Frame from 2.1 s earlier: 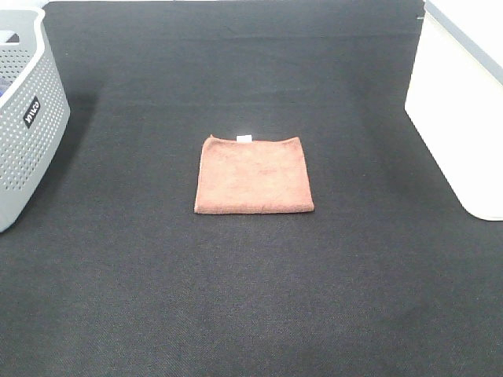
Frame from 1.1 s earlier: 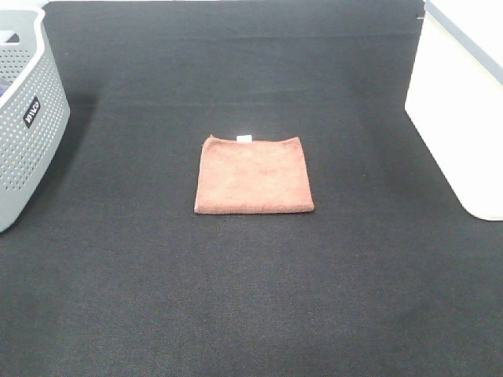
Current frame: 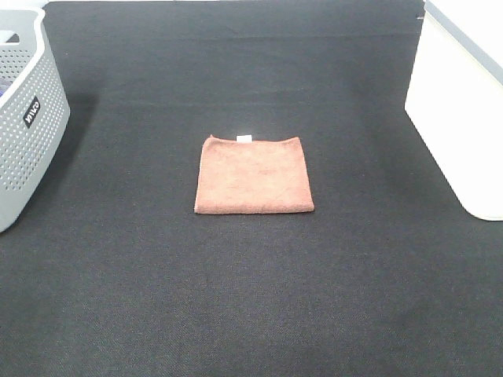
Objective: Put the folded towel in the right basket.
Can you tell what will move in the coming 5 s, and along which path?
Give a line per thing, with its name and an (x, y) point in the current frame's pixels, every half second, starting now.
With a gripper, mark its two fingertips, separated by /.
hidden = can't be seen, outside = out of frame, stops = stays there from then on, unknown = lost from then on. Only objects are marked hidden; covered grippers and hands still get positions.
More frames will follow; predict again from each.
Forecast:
black robot gripper: outside outside outside outside outside outside outside (310, 118)/(358, 120) (290, 154)/(329, 163) (286, 157)/(314, 164) (288, 163)/(301, 164)

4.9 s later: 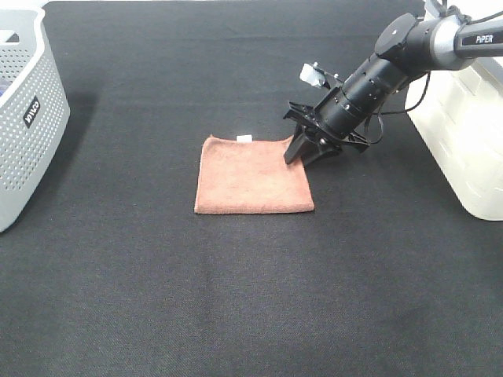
folded orange towel: (254, 176) (255, 174) (280, 149) (354, 85) (431, 35) (489, 22) (494, 40) hidden hidden hidden hidden
black robot gripper: (288, 162)/(303, 163) (291, 161)/(295, 161) (301, 106)/(306, 107) (325, 57)/(330, 59) outside outside outside outside outside outside outside

